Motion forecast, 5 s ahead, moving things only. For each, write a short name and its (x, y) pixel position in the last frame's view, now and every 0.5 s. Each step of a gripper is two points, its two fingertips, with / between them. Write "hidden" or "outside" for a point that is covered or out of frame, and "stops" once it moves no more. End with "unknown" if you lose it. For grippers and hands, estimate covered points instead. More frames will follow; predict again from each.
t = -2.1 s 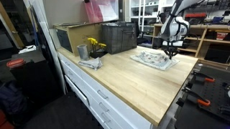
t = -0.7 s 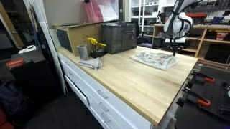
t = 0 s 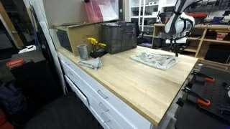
white patterned cloth: (156, 60) (156, 60) (157, 60) (157, 60) (157, 60) (157, 60) (157, 60) (157, 60) (156, 60) (155, 60) (148, 60)
gripper: (177, 56)/(177, 56) (179, 56)/(179, 56) (181, 57)/(180, 57) (182, 56)/(174, 55) (167, 53)/(157, 53) (155, 54)/(145, 53) (145, 54)/(136, 53) (140, 55)/(132, 55) (137, 57)/(132, 57) (134, 57)/(133, 57) (128, 57)/(127, 57)

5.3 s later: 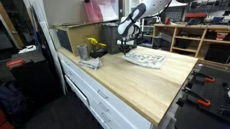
gripper: (125, 56)/(124, 56) (127, 53)/(123, 53) (144, 51)/(135, 50) (155, 52)/(145, 52) (161, 59)/(150, 58) (162, 64)/(152, 62) (163, 66)/(152, 64) (158, 67)/(153, 66) (155, 66)/(155, 66) (160, 66)/(160, 66) (167, 69)/(166, 69)

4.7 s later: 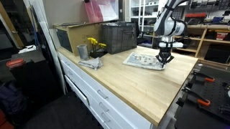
gripper: (164, 68)/(163, 68) (169, 69)/(166, 69) (173, 62)/(163, 62) (176, 56)/(164, 56) (175, 53)/(164, 52) (174, 56)/(163, 54) (175, 58)/(164, 56) (173, 58)/(163, 55) (174, 60)/(164, 58) (173, 61)/(163, 59) (172, 62)/(162, 59)

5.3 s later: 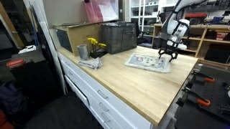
white patterned cloth: (148, 63) (148, 63) (148, 63) (148, 63) (148, 63) (148, 63) (149, 62) (149, 62) (146, 61) (142, 60) (140, 60)
gripper: (170, 62)/(160, 59) (168, 64)/(158, 61) (167, 67)/(159, 64) (166, 66)/(161, 65) (167, 65)/(160, 62) (167, 64)/(165, 63) (167, 61)/(166, 61) (162, 56)/(161, 56) (152, 53)/(152, 53) (146, 52)/(146, 52) (140, 53)/(139, 53)

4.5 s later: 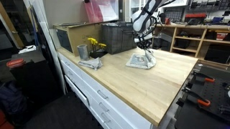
white patterned cloth: (142, 60) (140, 60) (138, 60) stops
gripper: (147, 52)/(146, 52) (140, 53)/(140, 53) (136, 52)/(136, 52) (138, 51)/(133, 52) (144, 51)/(135, 54) (151, 53)/(142, 56) (151, 56)/(142, 57) (148, 58)/(140, 57) (146, 59)/(142, 58) (145, 59)/(142, 58) (142, 58)/(142, 58)

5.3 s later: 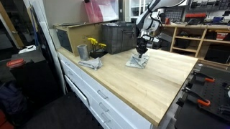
gripper: (140, 58)/(140, 58) (135, 58)/(135, 58) (129, 60)/(129, 60) (126, 58)/(125, 59) (132, 55)/(125, 56) (145, 52)/(136, 52) (147, 54)/(139, 52) (145, 55)/(136, 53) (145, 58)/(136, 56) (141, 57)/(137, 56) (138, 57)/(138, 57)

